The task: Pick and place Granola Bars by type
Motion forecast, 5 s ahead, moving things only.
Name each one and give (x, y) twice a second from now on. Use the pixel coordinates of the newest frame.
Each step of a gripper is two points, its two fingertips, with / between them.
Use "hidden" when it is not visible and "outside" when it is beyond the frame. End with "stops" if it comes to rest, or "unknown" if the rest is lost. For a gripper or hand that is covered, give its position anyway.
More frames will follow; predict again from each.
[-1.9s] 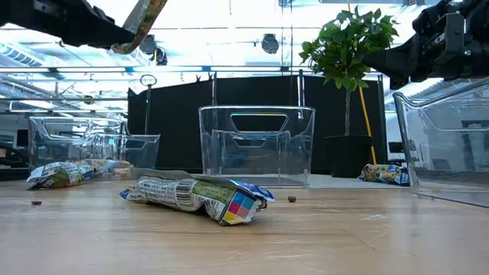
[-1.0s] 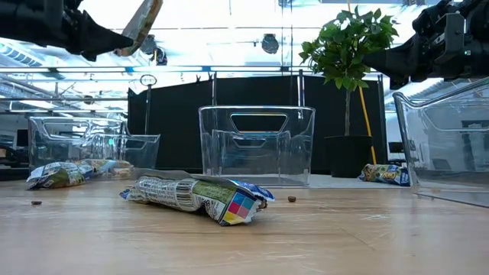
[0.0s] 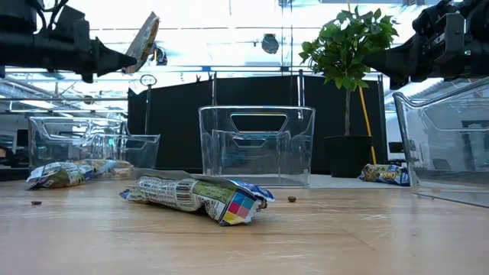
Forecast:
orange granola bar: (141, 44) (131, 80) (125, 115) (116, 137) (107, 157) (106, 161) stops
robot's left gripper: (135, 61)/(135, 61) (121, 97)/(121, 97) (110, 114)/(110, 114) (92, 147)/(92, 147) (94, 158)/(97, 158) (98, 152)/(105, 152) (109, 114)/(117, 113) (145, 88)/(148, 85) (151, 78)/(149, 74) (137, 58)/(129, 53) (127, 82)/(119, 79)

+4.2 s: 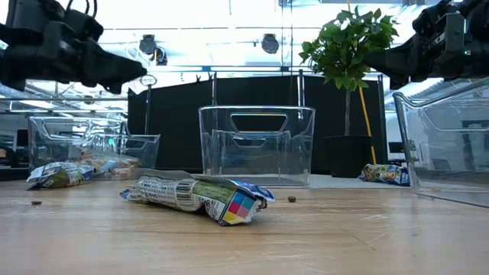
robot's left gripper: (146, 68)/(140, 64) (134, 65)/(124, 60) (124, 78)/(117, 75) (118, 79)/(113, 76) (115, 79)/(110, 76) (114, 77)/(108, 73) (114, 77)/(108, 74) (114, 77)/(108, 74) (114, 78)/(109, 74) (114, 78)/(109, 75) (113, 82)/(108, 79)
robot's right gripper: (360, 65)/(360, 65) (360, 65)/(360, 65) (360, 65)/(360, 65) (360, 65)/(360, 65) (360, 65)/(360, 65) (361, 53)/(361, 53) (357, 62)/(357, 62) (348, 89)/(348, 89) (390, 135)/(390, 135) (381, 158)/(386, 158) (373, 176)/(378, 175)

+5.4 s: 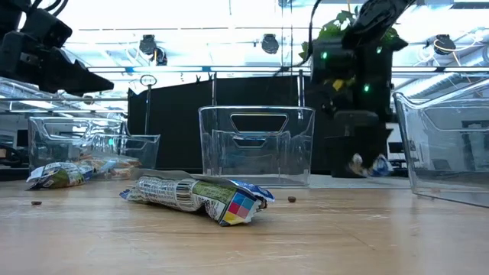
blue granola bar: (371, 166) (367, 78) (398, 11) (405, 11) hidden hidden hidden hidden hidden hidden hidden
robot's right gripper: (363, 165)/(364, 165) (339, 44)/(339, 44) outside outside outside outside outside outside outside (389, 46)/(389, 48) (378, 62)/(378, 63)

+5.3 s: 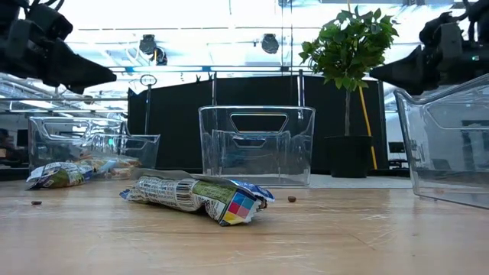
green and white granola bar: (60, 175) (60, 175) (60, 175) (60, 175) (61, 174) (63, 173) (64, 172) (138, 110) (210, 57) (258, 41) (293, 58)
robot's left gripper: (116, 77)/(111, 73) (121, 92)/(115, 86) (82, 104)/(80, 93) (31, 142)/(45, 137) (44, 155)/(59, 152) (48, 170)/(64, 169) (59, 176)/(65, 175) (135, 125)/(136, 125) (222, 52)/(222, 52) (259, 61)/(260, 62) (298, 75)/(298, 75)
robot's right gripper: (370, 75)/(370, 75) (370, 77)/(370, 77) (370, 81)/(370, 81) (370, 87)/(370, 87) (370, 87)/(370, 87) (370, 87)/(370, 87) (370, 87)/(370, 87) (370, 87)/(370, 87) (370, 74)/(370, 75) (365, 58)/(364, 58) (323, 58)/(323, 58)

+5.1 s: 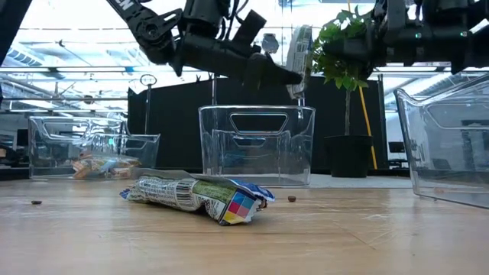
green and white granola bar: (300, 62) (297, 70) (296, 72) (296, 71) (296, 71) (296, 71) (296, 70) (294, 63) (322, 56) (340, 58) (356, 62)
robot's left gripper: (297, 76)/(297, 77) (294, 85)/(294, 86) (292, 88)/(293, 88) (292, 88)/(292, 89) (293, 86)/(293, 86) (293, 87)/(293, 87) (296, 82)/(296, 82) (278, 68)/(281, 68) (202, 50)/(203, 47) (149, 64)/(149, 59) (136, 76)/(136, 71)
robot's right gripper: (319, 48)/(319, 48) (318, 48)/(318, 51) (317, 50)/(316, 52) (313, 41)/(313, 53) (297, 38)/(298, 50) (296, 43)/(297, 52) (296, 49)/(297, 51) (300, 44)/(300, 44) (324, 36)/(323, 37) (340, 25)/(340, 25) (359, 34)/(358, 35)

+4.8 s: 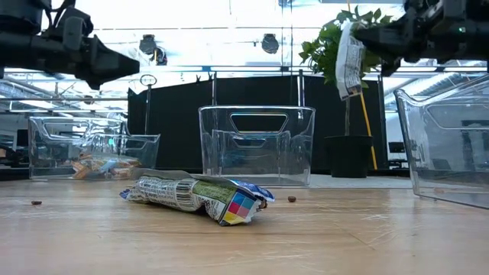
green and white granola bar: (350, 60) (364, 66) (388, 53) (412, 48) (451, 40) (457, 39) (475, 33) (478, 36) (469, 30) (462, 39) (475, 105)
robot's left gripper: (140, 69)/(139, 64) (132, 80)/(132, 75) stops
robot's right gripper: (352, 34)/(351, 35) (365, 38)/(364, 39) (385, 23)/(384, 24) (417, 14)/(416, 15) outside outside outside outside outside (448, 21)/(447, 23) outside

